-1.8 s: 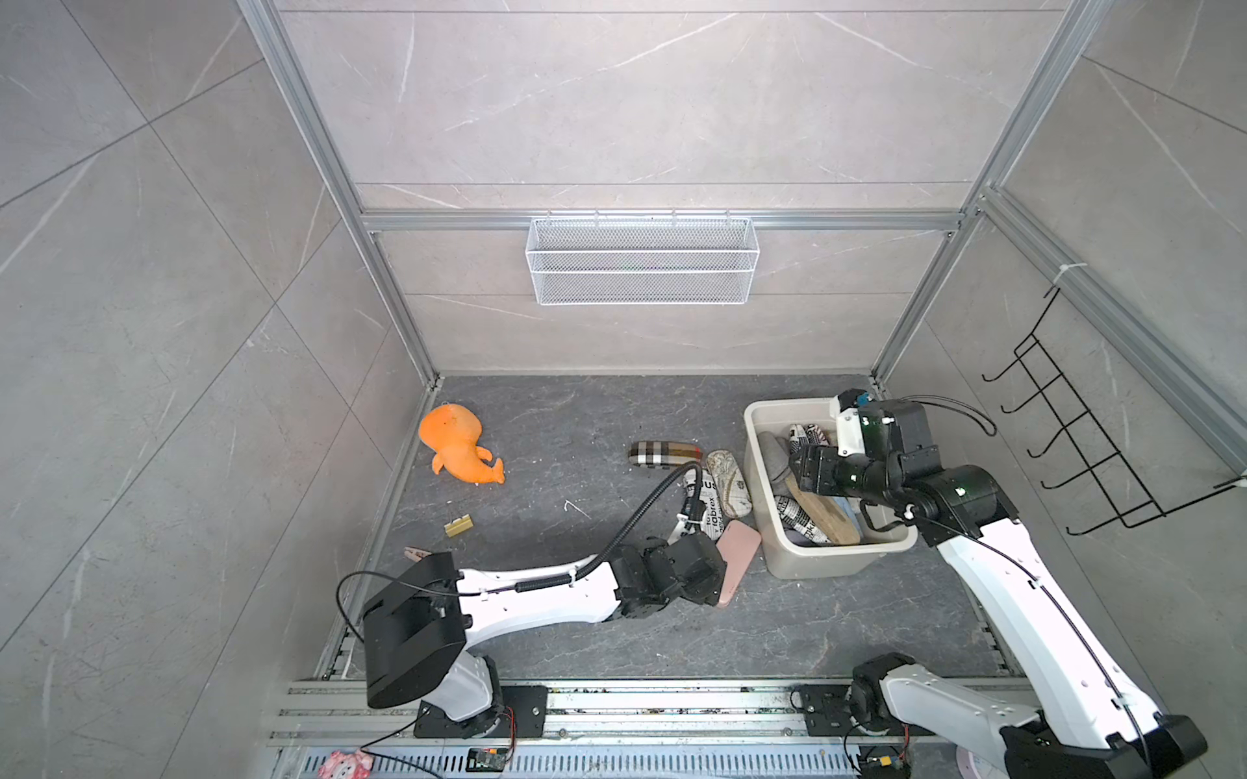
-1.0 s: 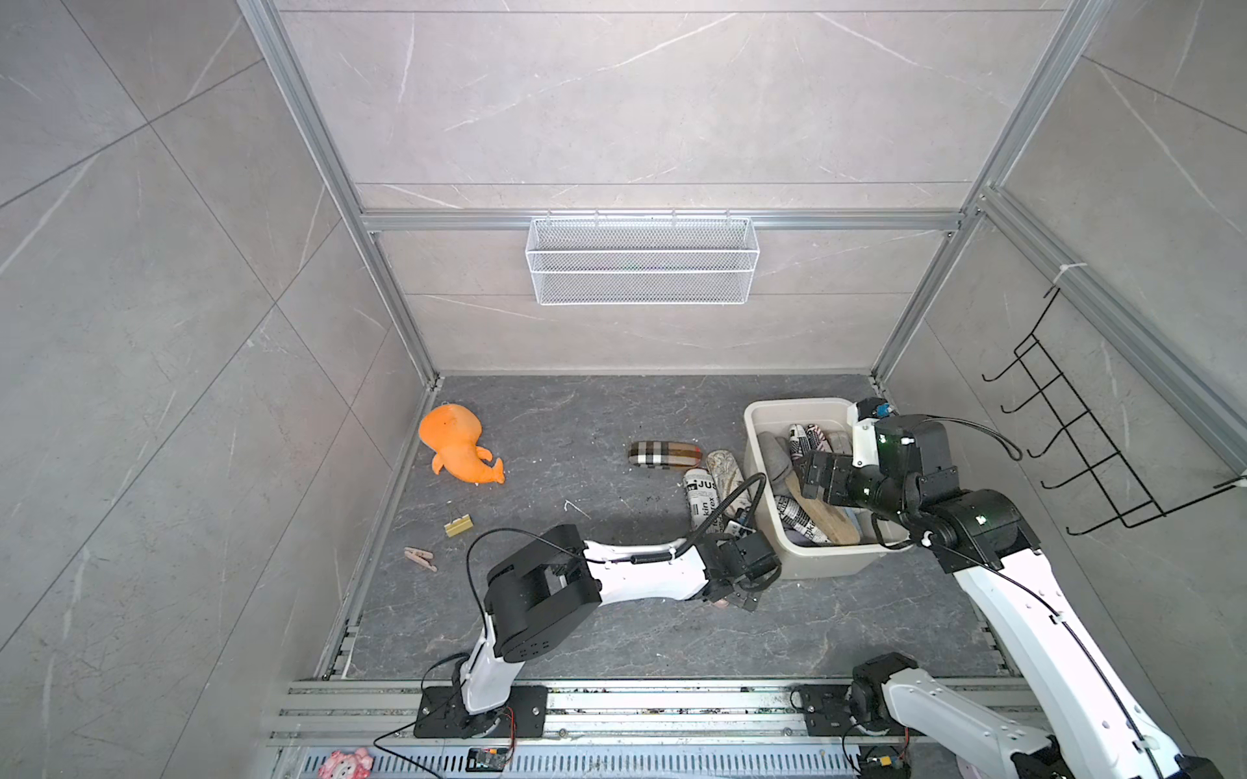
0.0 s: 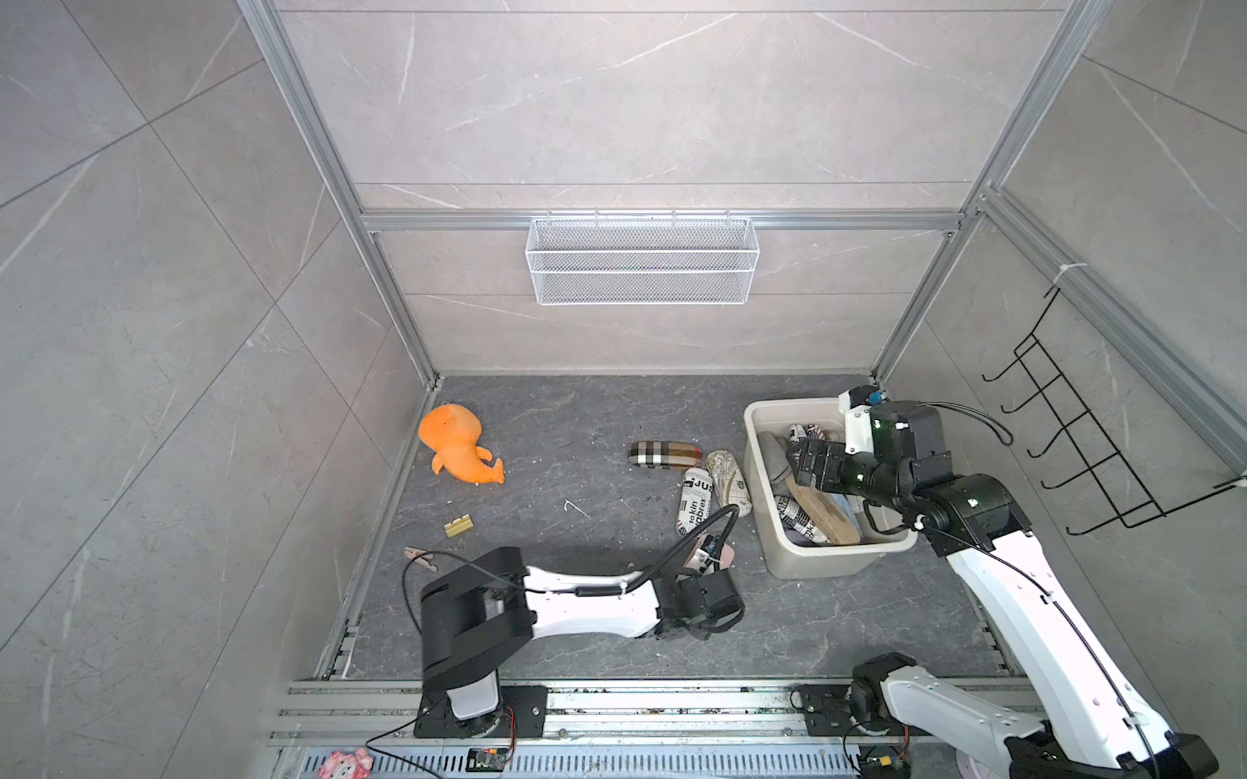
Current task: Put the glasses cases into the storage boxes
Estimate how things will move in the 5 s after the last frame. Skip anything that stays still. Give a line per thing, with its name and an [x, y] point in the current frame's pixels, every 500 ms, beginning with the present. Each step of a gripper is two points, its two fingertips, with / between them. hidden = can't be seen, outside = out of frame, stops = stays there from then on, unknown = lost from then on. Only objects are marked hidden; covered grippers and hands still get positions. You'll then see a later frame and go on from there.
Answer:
pink glasses case: [713, 573] [661, 530] [620, 492] [644, 480] [642, 478] [641, 478] [645, 481] [680, 460] [789, 434] [813, 454] [837, 475]
robot's left gripper: [672, 585]/[707, 605] [625, 558]/[664, 570] [605, 521]/[640, 520] [634, 509]/[665, 512] [634, 509]/[666, 512] [630, 510]/[661, 514] [621, 507]/[664, 513] [569, 522]/[615, 517] [549, 543]/[596, 533] [549, 546]/[598, 536] [557, 544]/[606, 537]
robot's right gripper: [788, 453]/[836, 459] [776, 444]/[817, 452] [744, 450]/[776, 456] [657, 476]/[684, 476] [645, 472]/[663, 472] [637, 472]/[659, 473] [641, 472]/[656, 472] [676, 439]/[692, 439] [784, 415]/[804, 416] [821, 423]/[841, 421] [856, 460]/[878, 457]

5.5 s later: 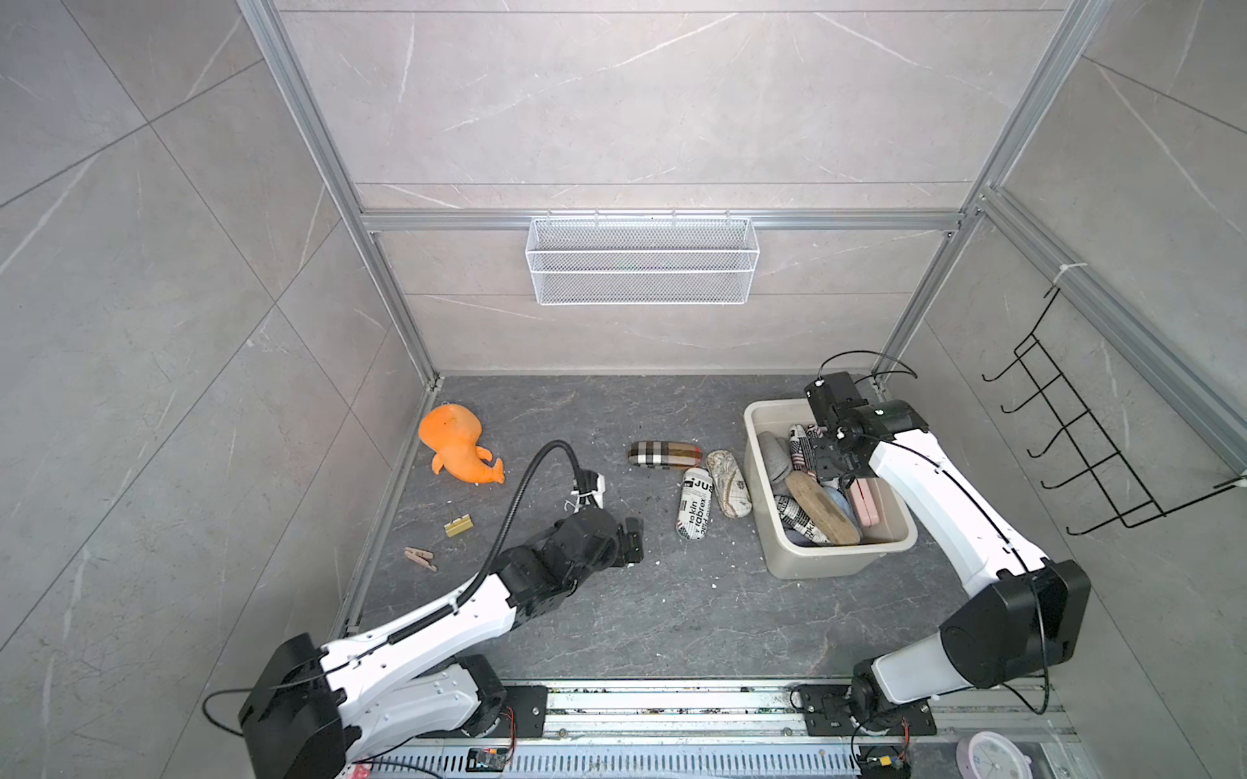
newspaper-print glasses case: [694, 502] hidden hidden hidden [673, 505] [635, 495] [626, 482] [642, 484] [646, 478] [651, 473] [684, 454]
robot's left gripper: [592, 525]/[642, 524] [650, 509]/[696, 514] [667, 514]/[712, 526] [681, 512]/[709, 520] [655, 536]/[685, 547] [613, 521]/[646, 527] [616, 503]/[646, 506] [639, 503]/[665, 508] [643, 500]/[668, 506] [638, 497]/[674, 505] [611, 500]/[653, 509]
robot's right gripper: [834, 466]/[869, 463] [851, 454]/[878, 458] [808, 465]/[833, 473] [814, 443]/[850, 454] [784, 433]/[817, 440] [725, 428]/[756, 431] [697, 443]/[733, 443] [661, 459]/[700, 456] [643, 462]/[665, 462] [643, 460]/[658, 460] [688, 430]/[705, 431]

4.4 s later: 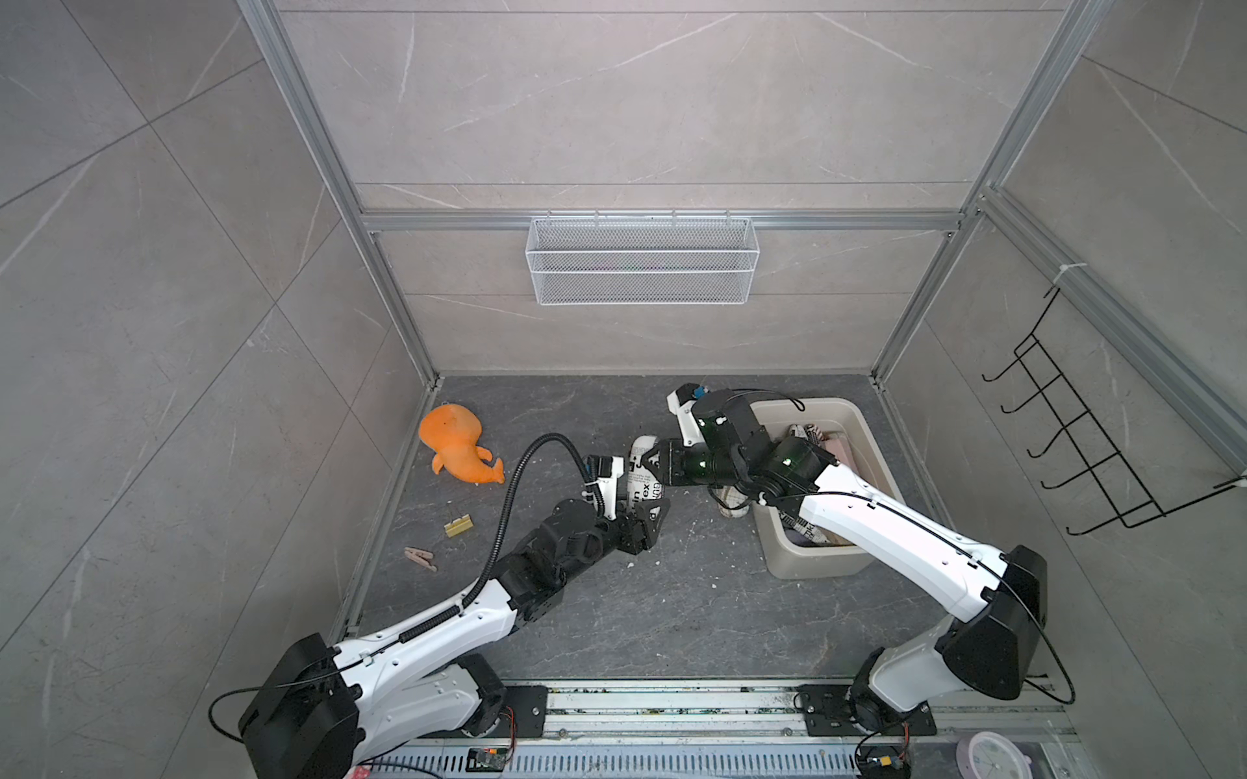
newspaper-print glasses case: [645, 477] [677, 458] [799, 440] [850, 457] [850, 511] stops
robot's left gripper: [641, 498]/[670, 504] [618, 498]/[659, 507] [600, 513]/[643, 520] [598, 520]/[641, 527] [600, 524]/[644, 531] [610, 511]/[656, 517] [621, 453]/[665, 454] [641, 425]/[677, 428] [640, 454]/[676, 459] [645, 480]/[683, 488] [642, 461]/[686, 468]
robot's right gripper: [643, 460]/[659, 460] [667, 445]/[684, 444] [810, 401]/[831, 403] [854, 425]/[877, 424] [816, 475]/[840, 470] [806, 475]/[833, 473] [793, 481]/[838, 482] [778, 468]/[825, 470] [777, 463]/[824, 464] [787, 463]/[835, 465] [787, 472]/[837, 473]

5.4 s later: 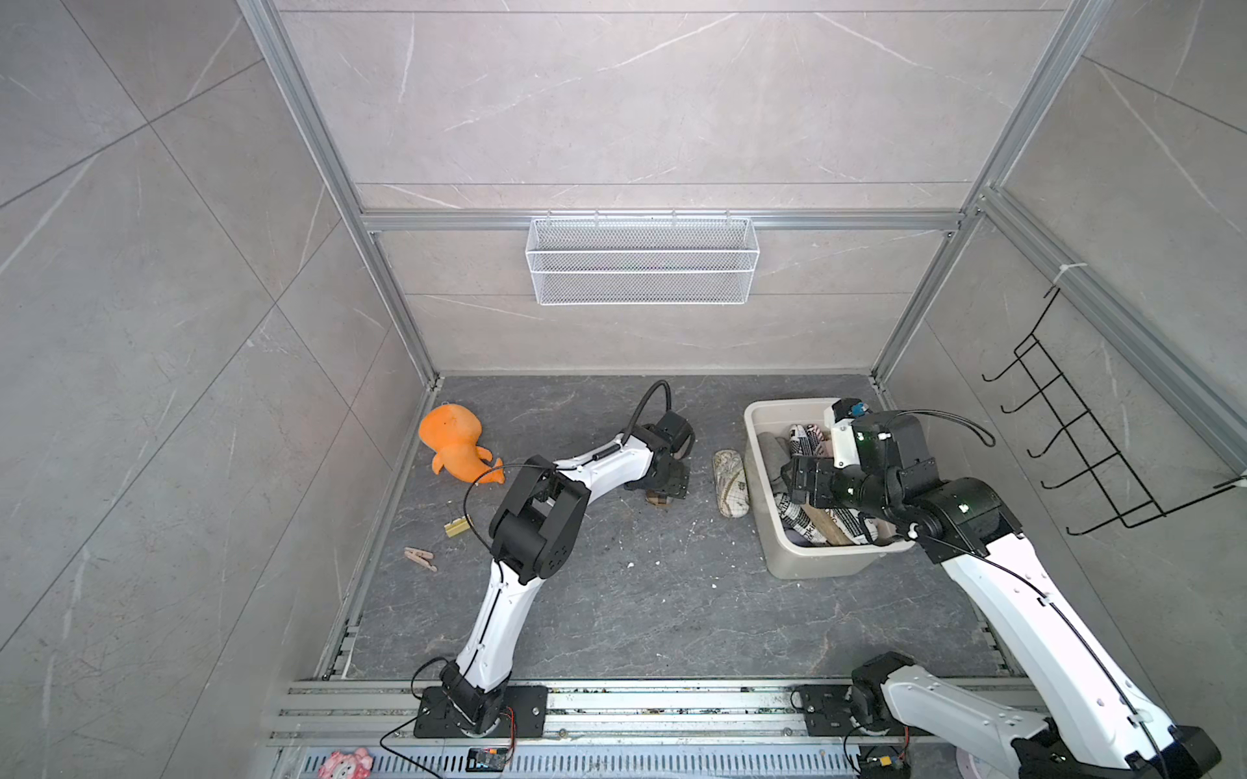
brown plaid glasses case: [664, 475] [650, 478] [635, 480] [634, 479] [641, 471] [690, 469] [803, 489] [876, 503] stops
robot's left gripper: [643, 484]/[680, 489] [638, 497]/[665, 501] [624, 506]/[652, 510] [633, 501]/[659, 506] [634, 500]/[663, 506] [595, 509]/[636, 516] [580, 523]/[623, 528] [583, 527]/[627, 532] [597, 521]/[642, 526] [592, 525]/[638, 525] [559, 539]/[605, 531]
robot's right gripper: [783, 471]/[831, 472] [781, 468]/[824, 469] [720, 458]/[754, 459] [645, 471]/[677, 469] [629, 470]/[646, 468] [681, 420]/[701, 419] [844, 433]/[870, 432] [852, 478]/[891, 474] [829, 466]/[867, 468] [731, 464]/[771, 462] [703, 483]/[740, 480]

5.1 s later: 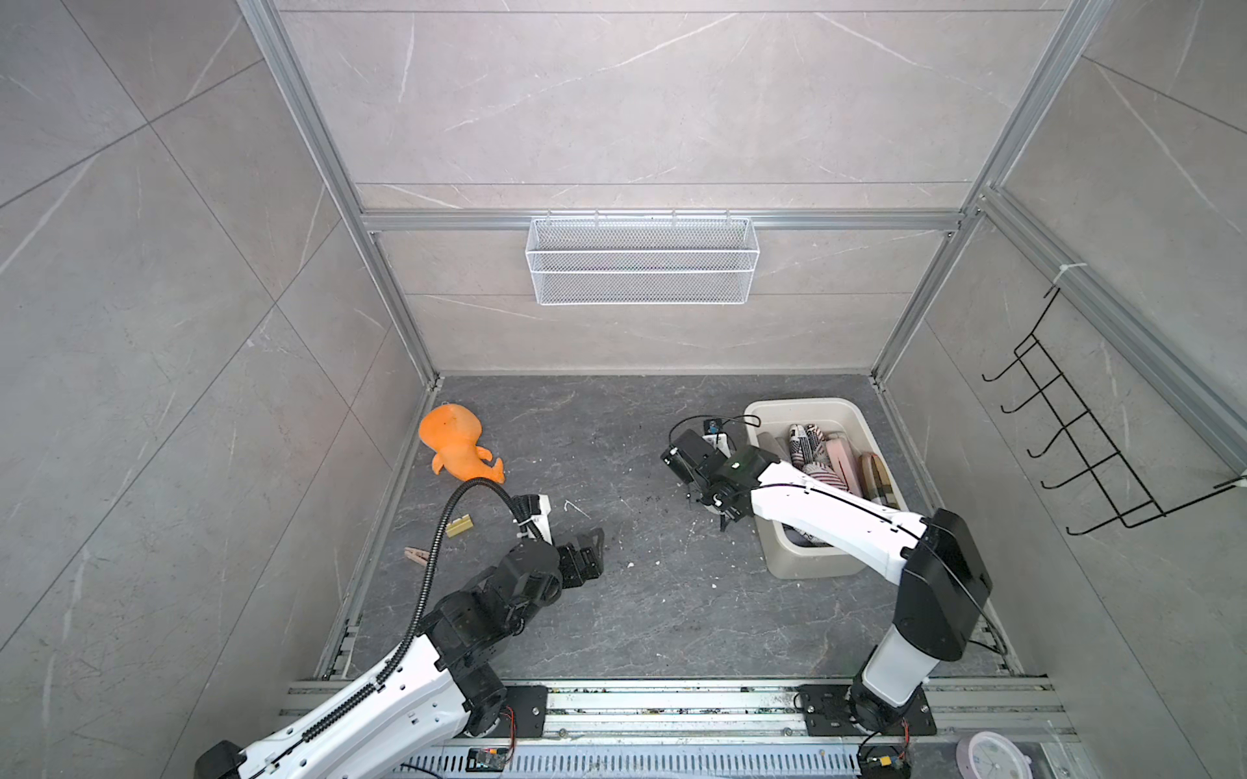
beige map-print glasses case: [731, 483] [731, 483] [731, 483] [731, 483] [721, 477] [711, 487] [701, 497] [696, 502] [698, 501] [704, 492] [724, 449]
robot's right gripper: [700, 486]/[739, 483] [706, 479]/[747, 477] [706, 488]/[748, 489] [707, 489]/[745, 490] [708, 488]/[734, 486] [688, 503]/[714, 497] [671, 518]/[711, 506] [677, 504]/[722, 496] [682, 487]/[728, 487] [685, 501]/[711, 500] [675, 456]/[704, 453]

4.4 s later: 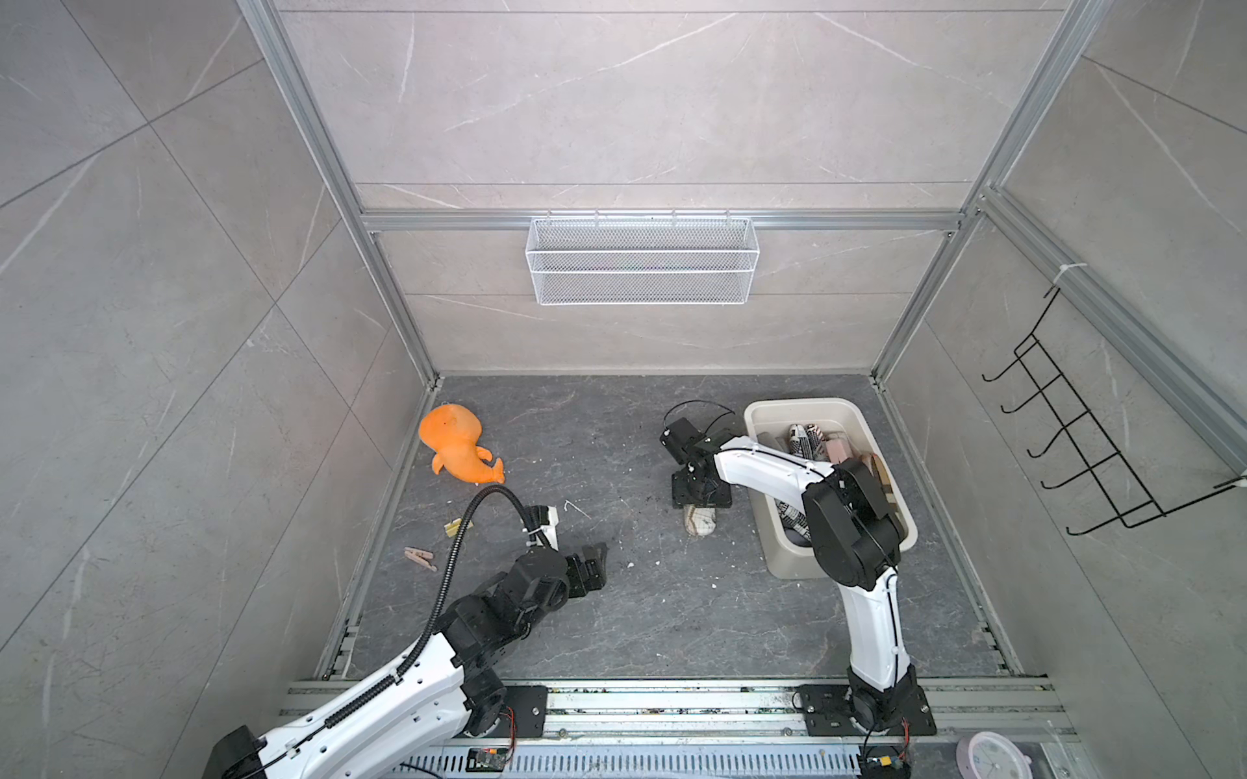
pink glasses case: [848, 473] hidden hidden hidden hidden hidden hidden [705, 483] [682, 469] stops
newspaper-print glasses case: hidden hidden [850, 514] [850, 514] [850, 514] [824, 524] [777, 542] [716, 540] [668, 514] stops
brown plaid glasses case: [883, 495] [880, 497] [879, 499] [879, 499] [879, 499] [852, 508] [803, 525] [744, 524] [705, 495] stops
beige map-print glasses case: [699, 501] [720, 458] [761, 465] [793, 505] [791, 506] [766, 516] [720, 534] [661, 531] [618, 502] stops
cream plastic storage box: [826, 489] [826, 489] [826, 489] [826, 489] [826, 489] [801, 496] [755, 510] [698, 508] [657, 487] stops
robot's left gripper: [558, 554]/[605, 547] [559, 550]/[604, 543] [567, 541]/[612, 535] [568, 541]/[614, 535] [559, 544]/[605, 538] [551, 552]/[595, 546] [546, 550]/[591, 544] [530, 552]/[574, 546] [519, 550]/[565, 545] [523, 548]/[572, 545] [530, 536]/[584, 536]
robot's right gripper: [683, 502]/[714, 501] [670, 474]/[699, 471] [774, 453]/[809, 453] [777, 491]/[826, 488] [746, 456]/[765, 454] [754, 472]/[763, 472] [714, 492]/[722, 491] [621, 491]/[629, 490] [564, 437]/[591, 437] [598, 440]/[627, 427] [733, 468]/[770, 445]

